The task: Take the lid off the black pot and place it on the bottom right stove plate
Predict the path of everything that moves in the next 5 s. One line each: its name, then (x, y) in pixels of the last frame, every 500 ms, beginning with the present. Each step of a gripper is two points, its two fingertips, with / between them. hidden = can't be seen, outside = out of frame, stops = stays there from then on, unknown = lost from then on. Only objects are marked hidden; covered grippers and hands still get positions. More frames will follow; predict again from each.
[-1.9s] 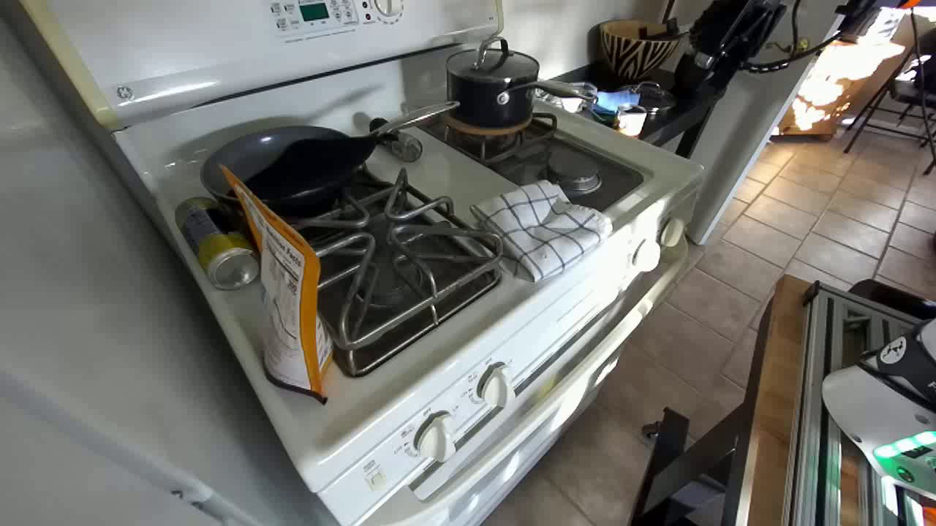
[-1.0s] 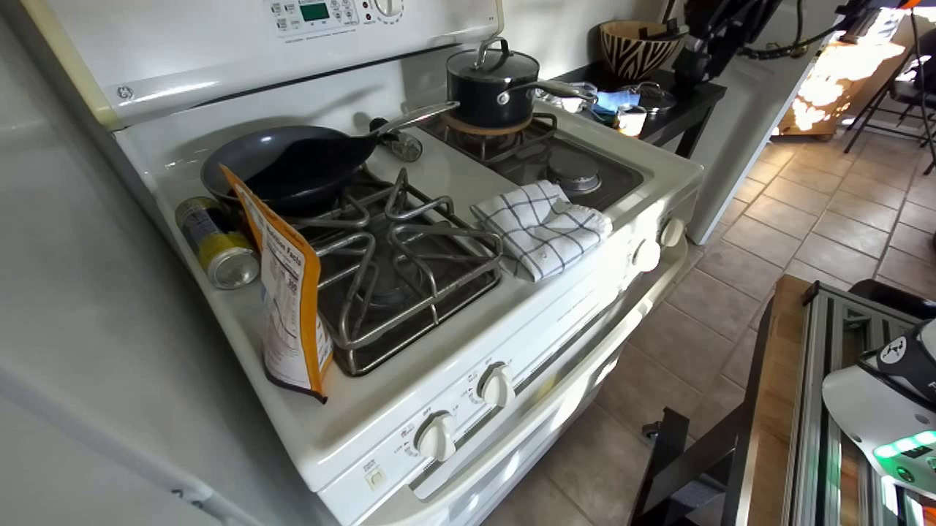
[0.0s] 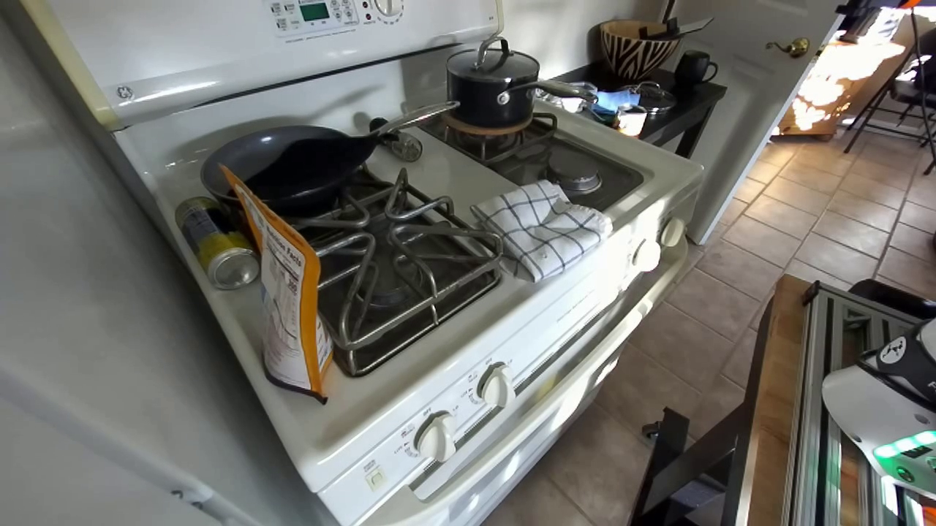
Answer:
glass pot lid: (493, 66) (493, 66) (493, 66) (493, 66) (493, 66) (493, 66) (493, 66) (493, 66) (493, 65) (492, 56) (477, 37)
gripper: outside outside outside outside outside (486, 36)/(444, 18) (508, 48)/(468, 39) (497, 56)/(468, 46) (487, 53)/(479, 51) (485, 43)/(479, 41) (472, 20)/(466, 18)

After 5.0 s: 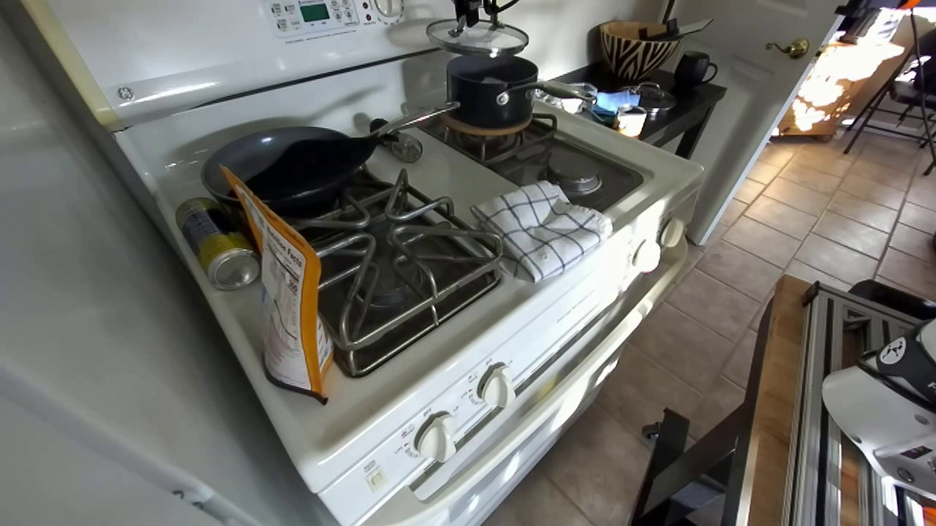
glass pot lid: (477, 37) (464, 41) (473, 76) (492, 121) (526, 168) (551, 179) (576, 190) (590, 186) (602, 179) (610, 176) (601, 169)
gripper: (472, 20)/(466, 18) (460, 24)/(453, 22) (474, 35)/(465, 34) (485, 104)/(474, 102) (530, 160)/(519, 159) (572, 173)/(562, 171) (587, 180)/(577, 177) (594, 179)/(585, 178) (610, 170)/(601, 170) (621, 170)/(613, 170) (614, 165)/(606, 164)

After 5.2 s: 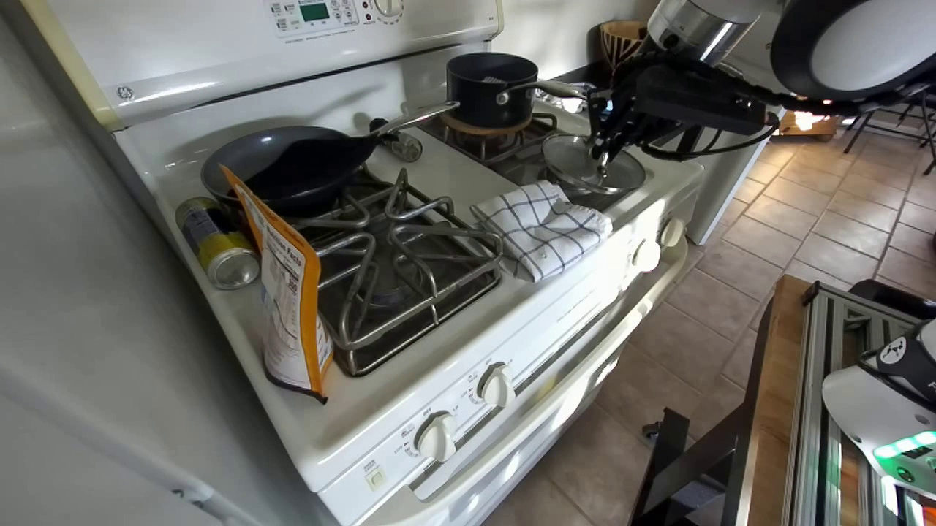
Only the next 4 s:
glass pot lid: (594, 164) (588, 173) (586, 170) (583, 167) (579, 163) (575, 164) (573, 171) stops
gripper: (603, 157)/(595, 155) (597, 167)/(590, 166) (600, 162)/(593, 161) (594, 160)/(587, 159) (585, 156)/(577, 155) (582, 157)/(575, 156) (583, 159)/(560, 155) (600, 159)/(547, 153) (614, 150)/(559, 152)

